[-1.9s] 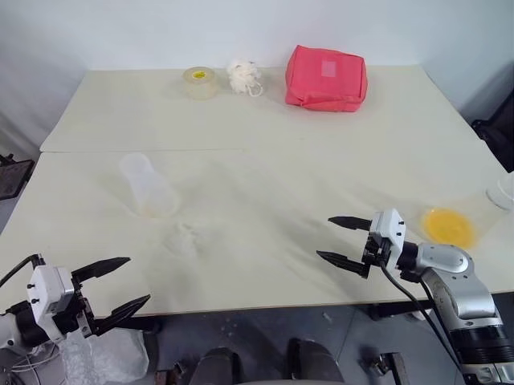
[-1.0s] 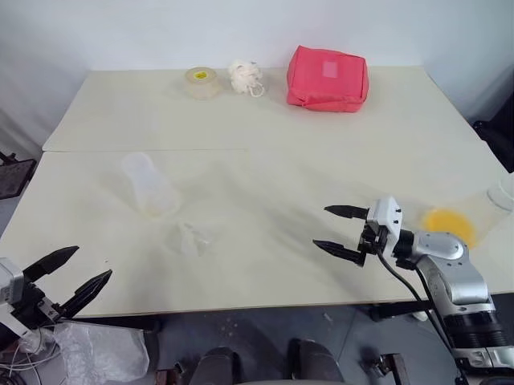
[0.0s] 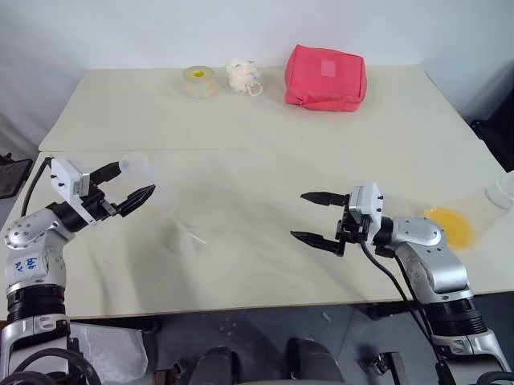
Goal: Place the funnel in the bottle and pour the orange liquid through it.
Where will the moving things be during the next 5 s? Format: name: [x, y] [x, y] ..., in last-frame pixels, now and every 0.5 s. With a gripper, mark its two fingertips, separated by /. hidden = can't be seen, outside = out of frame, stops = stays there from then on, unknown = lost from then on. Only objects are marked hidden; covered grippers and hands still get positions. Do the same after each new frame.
frosted plastic flask: [150, 187] [149, 184] [202, 168] [278, 178] [294, 190] stops
left gripper: [128, 163]/[156, 185] [137, 160]/[157, 174] [201, 144]/[216, 161] [284, 154]/[294, 175] [302, 166]/[313, 197] [283, 163]/[293, 195] [251, 153]/[260, 186] [184, 186]/[199, 215] [133, 233]/[156, 259] [170, 209]/[192, 240] [190, 207]/[206, 240]
right gripper: [300, 196]/[290, 232] [300, 195]/[290, 231] [320, 194]/[309, 229] [338, 200]/[324, 234] [354, 196]/[335, 229] [358, 193]/[338, 226] [358, 191]/[339, 225] [349, 196]/[334, 231] [342, 199]/[330, 235] [331, 211]/[323, 252] [325, 220]/[316, 264]

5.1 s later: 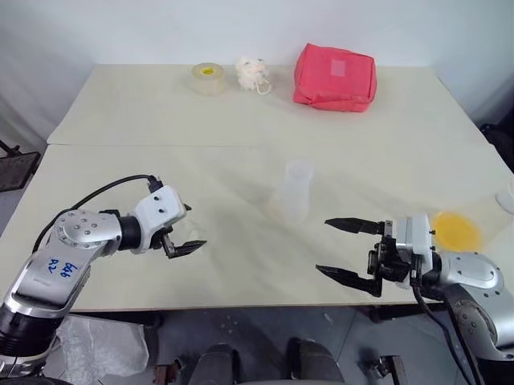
clear plastic funnel: [194, 237] [193, 236] [191, 212] [215, 158] [248, 117] [275, 120] [289, 133] [296, 146] [301, 161] stops
left gripper: [192, 209]/[207, 241] [194, 217]/[198, 227] [195, 197]/[197, 201] [217, 142]/[220, 147] [251, 104]/[253, 108] [276, 112]/[280, 116] [291, 127]/[294, 131] [305, 136]/[308, 140] [313, 133]/[319, 142] [285, 141]/[289, 160] [256, 150]/[259, 179]
right gripper: [324, 221]/[315, 265] [325, 221]/[314, 265] [328, 215]/[315, 259] [337, 195]/[322, 238] [347, 173]/[329, 215] [350, 182]/[329, 221] [351, 188]/[330, 226] [354, 190]/[332, 228] [360, 188]/[337, 225] [412, 195]/[377, 220] [464, 203]/[417, 216]

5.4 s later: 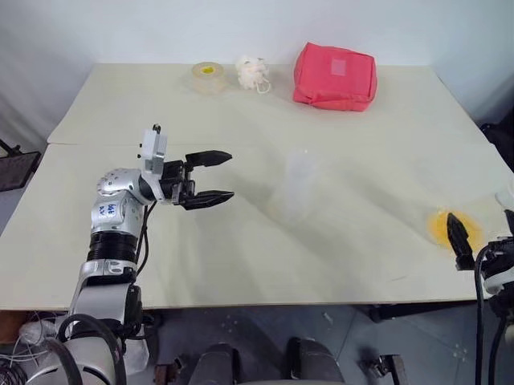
large clear bottle: [478, 217] [478, 217] [478, 217] [477, 217] [464, 202] [443, 178] [374, 148] [342, 129] [334, 114] [340, 107] [348, 100]
left gripper: [233, 156]/[234, 193] [236, 170]/[236, 209] [239, 174]/[239, 214] [239, 173]/[240, 214] [238, 175]/[239, 216] [237, 176]/[238, 216] [231, 167]/[234, 206] [230, 165]/[233, 203] [230, 164]/[234, 202] [231, 162]/[234, 201] [232, 159]/[234, 199]
right gripper: [505, 209]/[450, 213] [512, 199]/[488, 200] [512, 196]/[496, 196] [512, 189]/[488, 188] [502, 168]/[467, 170] [483, 139]/[438, 145] [387, 109]/[352, 133] [319, 111]/[305, 144] [301, 110]/[295, 147] [305, 105]/[300, 142] [312, 101]/[306, 136]

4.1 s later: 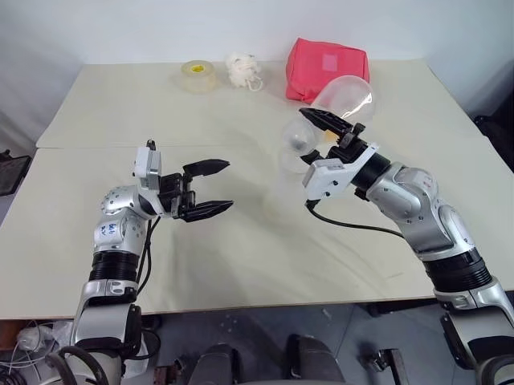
large clear bottle: [333, 111] [342, 105] [350, 99] [350, 95] [347, 92] [344, 89] [339, 91] [338, 88] [340, 84] stops
right gripper: [299, 109]/[295, 147] [306, 104]/[301, 141] [313, 100]/[307, 135] [309, 101]/[306, 133] [304, 104]/[304, 133] [300, 105]/[302, 133] [295, 110]/[300, 136] stops

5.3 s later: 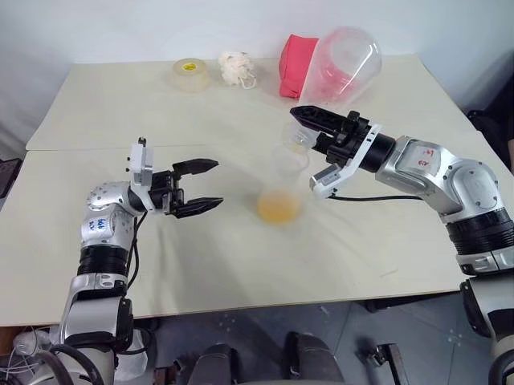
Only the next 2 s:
large clear bottle: [336, 81] [341, 80] [376, 116] [385, 156] [385, 160]
left gripper: [219, 163]/[224, 199] [219, 161]/[224, 198] [224, 160]/[229, 197] [226, 152]/[235, 187] [223, 145]/[237, 172]
right gripper: [289, 110]/[297, 135] [296, 99]/[299, 130] [395, 82]/[359, 94] [422, 120]/[388, 119] [422, 114]/[381, 118]

